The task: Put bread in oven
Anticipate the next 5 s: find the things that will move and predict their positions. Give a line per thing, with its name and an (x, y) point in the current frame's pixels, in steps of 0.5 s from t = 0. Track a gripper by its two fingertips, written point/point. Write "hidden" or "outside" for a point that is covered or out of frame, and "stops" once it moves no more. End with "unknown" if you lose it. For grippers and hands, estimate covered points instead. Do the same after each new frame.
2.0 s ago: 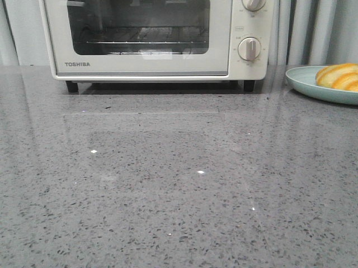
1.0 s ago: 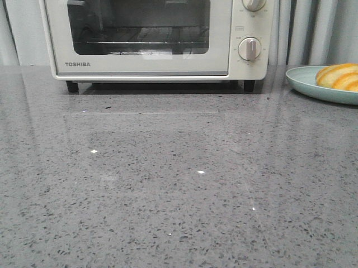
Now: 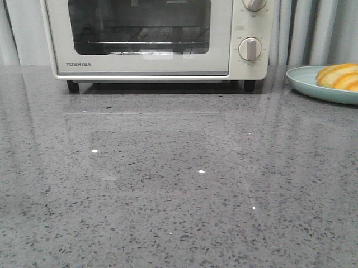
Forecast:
oven door with glass window: (139, 33) (139, 33) (139, 33) (139, 33) (138, 35) (133, 47) (132, 80) (132, 93) stops
left gripper: outside outside outside outside outside (105, 47)/(112, 41) (97, 90)/(105, 82) (83, 51)/(90, 43) outside outside outside

